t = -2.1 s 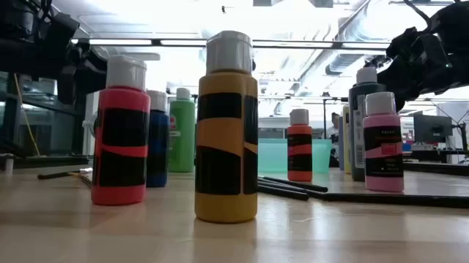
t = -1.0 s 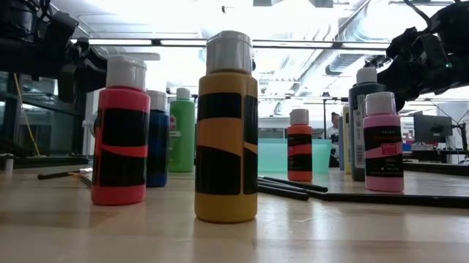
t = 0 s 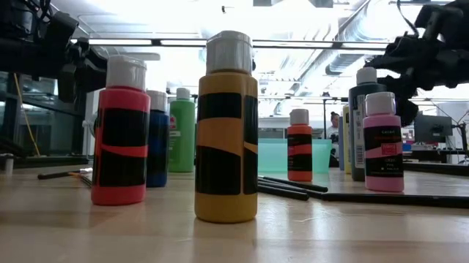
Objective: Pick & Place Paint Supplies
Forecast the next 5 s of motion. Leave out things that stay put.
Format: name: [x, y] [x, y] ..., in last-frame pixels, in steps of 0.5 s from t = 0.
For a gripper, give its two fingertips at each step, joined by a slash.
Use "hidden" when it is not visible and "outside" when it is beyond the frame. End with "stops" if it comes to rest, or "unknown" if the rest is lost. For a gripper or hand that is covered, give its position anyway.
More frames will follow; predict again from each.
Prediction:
blue-gray paint bottle: [347, 139] [347, 139] [347, 139] [347, 139] [347, 139] [347, 139] [347, 139] [347, 139] [335, 132] [306, 115] [280, 105]
robot's right gripper: [366, 69]/[362, 82] [362, 5]/[359, 15] [360, 41]/[364, 47] [360, 72]/[374, 77] [334, 97]/[359, 106] [328, 105]/[350, 110] [336, 110]/[353, 112] [341, 111]/[350, 112] [341, 110]/[349, 111] [317, 72]/[324, 74] [272, 81]/[278, 83]

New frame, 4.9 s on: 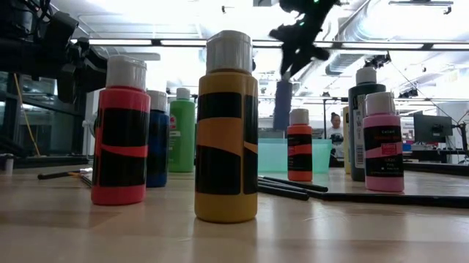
blue-gray paint bottle: [283, 102] [269, 120] [259, 133] [256, 138] stops
yellow paint bottle: [355, 135] [355, 135] [355, 135] [355, 135] [355, 135] [355, 135] [355, 135] [355, 135] [355, 135] [355, 135] [349, 118]
robot's right gripper: [279, 76]/[284, 78] [258, 96]/[264, 98] [253, 105]/[259, 107] [250, 110]/[256, 111] [247, 111]/[257, 114] [271, 91]/[289, 96] [329, 80]/[348, 85] [342, 97]/[362, 100] [347, 99]/[361, 102] [346, 103]/[357, 105] [347, 95]/[354, 97]

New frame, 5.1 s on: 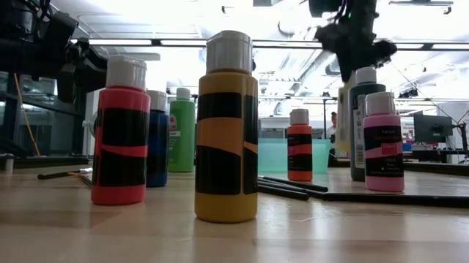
yellow paint bottle: [348, 113] [324, 120] [299, 127] [275, 134] [273, 136] [272, 138] stops
robot's right gripper: [347, 83]/[355, 85] [309, 62]/[316, 65] [280, 98]/[286, 99] [270, 110]/[277, 112] [268, 113]/[275, 114] [264, 111]/[272, 113] [282, 82]/[295, 85] [339, 60]/[350, 66] [361, 61]/[371, 70] [361, 75]/[373, 85] [367, 78]/[373, 84]

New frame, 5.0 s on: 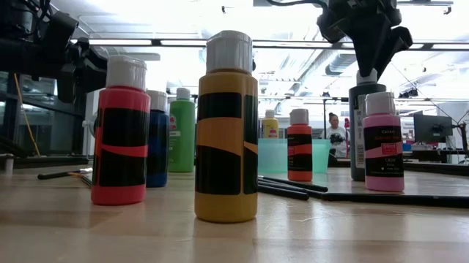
dark green paint bottle: [368, 126] [363, 84] [321, 81] [297, 106] [290, 131] [289, 138] stops
robot's right gripper: [367, 78]/[373, 84] [372, 44]/[377, 49] [317, 39]/[322, 43] [293, 89]/[298, 91] [287, 109]/[292, 110] [284, 115]/[288, 116] [281, 115]/[289, 116] [280, 105]/[292, 107] [315, 65]/[326, 71] [383, 35]/[397, 48] outside

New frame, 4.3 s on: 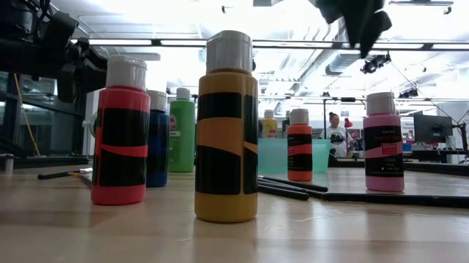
bright green paint bottle: hidden hidden hidden hidden hidden hidden hidden hidden [379, 74] [350, 91] [322, 108]
robot's right gripper: [355, 49]/[365, 59] [438, 14]/[467, 26] outside outside outside outside outside outside [376, 40]/[386, 44] [316, 54]/[322, 58] [300, 100]/[306, 102]

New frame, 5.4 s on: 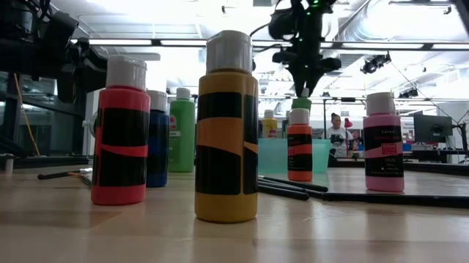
bright green paint bottle: [299, 122] [298, 128] [296, 134] [296, 138] stops
light pink paint bottle: [383, 143] [383, 143] [383, 143] [383, 143] [383, 143] [383, 143] [383, 143] [383, 143] [383, 143] [382, 130] [370, 114]
robot's right gripper: [299, 98]/[305, 98] [295, 110]/[301, 110] [292, 117]/[299, 117] [286, 115]/[299, 115] [293, 85]/[309, 88] [313, 75]/[326, 84] [348, 80]/[377, 86] [360, 107]/[403, 111] [369, 113]/[411, 117] [376, 114]/[396, 117] [366, 78]/[379, 81]

